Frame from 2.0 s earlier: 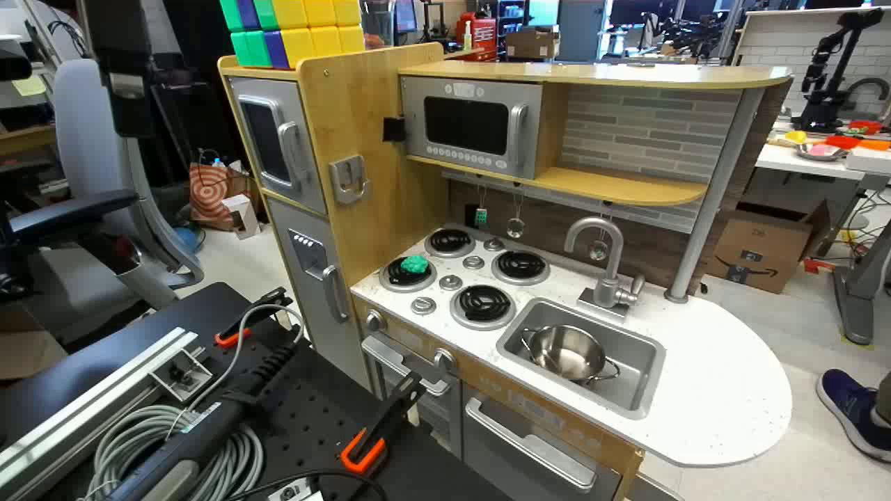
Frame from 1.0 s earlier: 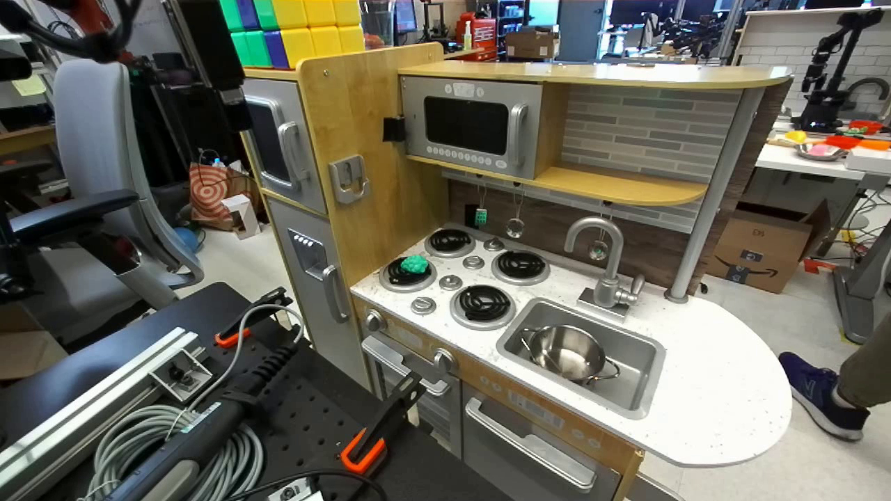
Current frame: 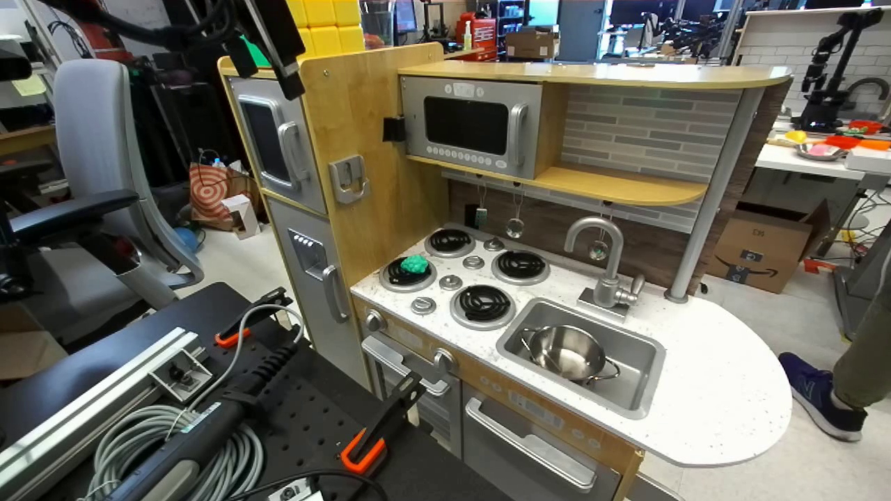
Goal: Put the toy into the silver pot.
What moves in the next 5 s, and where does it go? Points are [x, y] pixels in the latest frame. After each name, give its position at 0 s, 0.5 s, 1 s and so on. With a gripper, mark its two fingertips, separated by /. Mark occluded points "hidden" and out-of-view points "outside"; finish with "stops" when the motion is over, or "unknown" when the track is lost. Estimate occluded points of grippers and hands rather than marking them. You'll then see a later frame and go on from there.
gripper: [296, 95]/[253, 76] [300, 88]/[235, 75] [335, 107]/[269, 101] [331, 118]/[262, 113] [323, 125]/[235, 119] [338, 123]/[246, 117] [366, 113]/[287, 119] [414, 116]/[352, 133] [444, 154]/[389, 170] [442, 190]/[390, 199] [440, 186]/[391, 195]

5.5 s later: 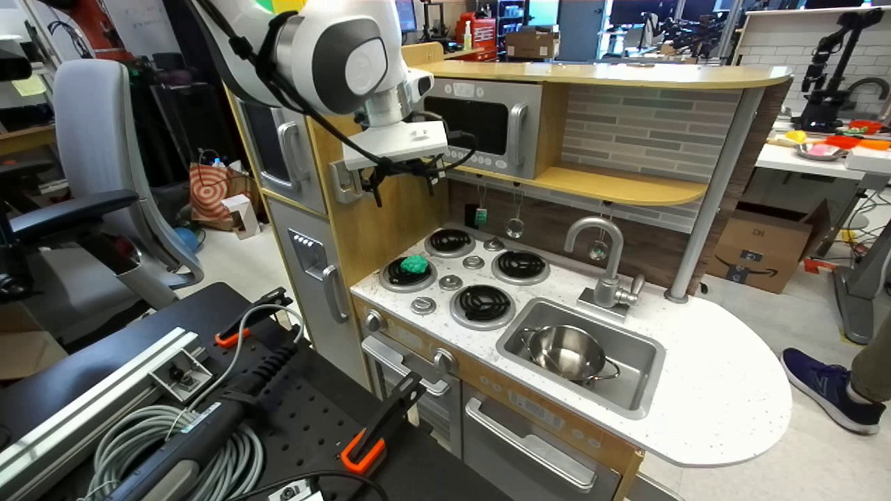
gripper: [429, 193]/[383, 203] [418, 203]/[373, 212] [417, 205]/[373, 220] [421, 199]/[384, 220] [424, 207]/[390, 231] [419, 212]/[386, 235] [433, 223]/[399, 243] [440, 235]/[404, 250] stops

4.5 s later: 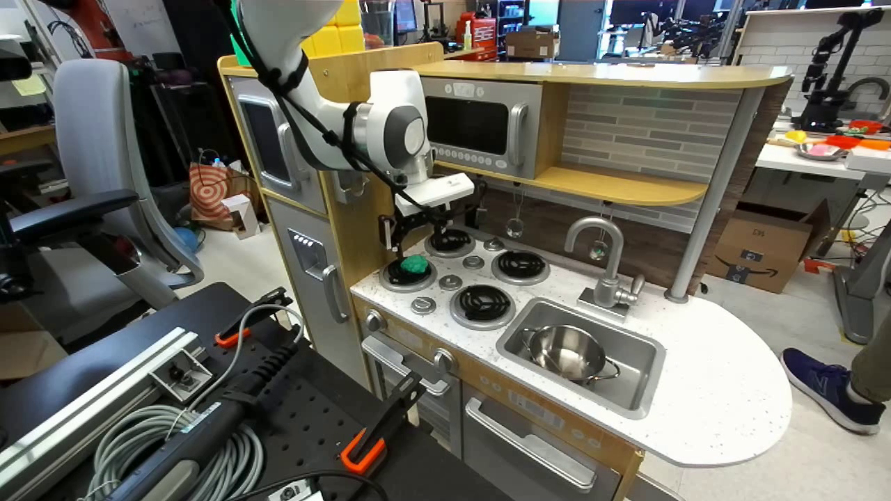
small green toy: [415, 264] [415, 264] [415, 264] [415, 264] [415, 264] [415, 264] [420, 262] [447, 259] [484, 285] [522, 310] [546, 330]
gripper: [438, 243]/[403, 258] [439, 237]/[406, 254] [434, 245]/[400, 261] [433, 247]/[399, 263] [428, 248]/[394, 263] [429, 253]/[403, 263] [427, 257]/[411, 262] [459, 253]/[442, 258] [500, 289]/[480, 290] [533, 314]/[511, 308] [573, 336]/[551, 323]

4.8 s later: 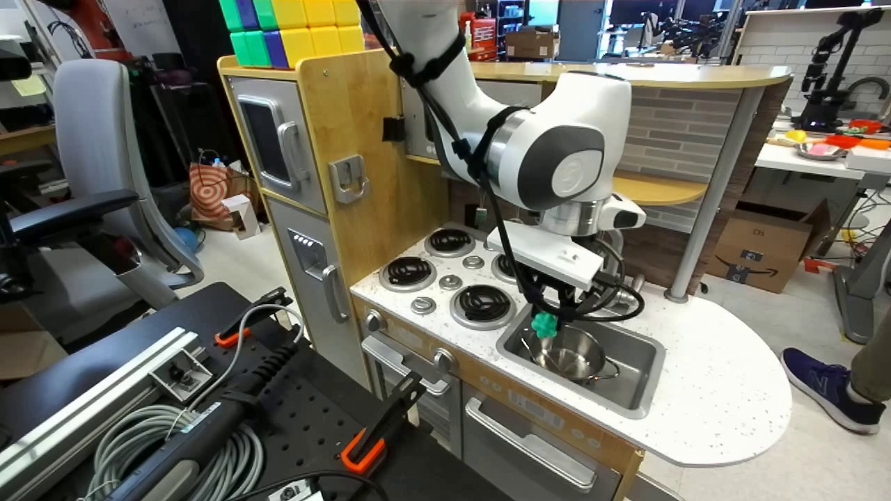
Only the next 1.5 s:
small green toy: [544, 326] [549, 338] [553, 350] [557, 359]
gripper: [560, 327]/[538, 316] [589, 336]/[568, 322] [600, 326]/[573, 308] [581, 321]/[537, 293]

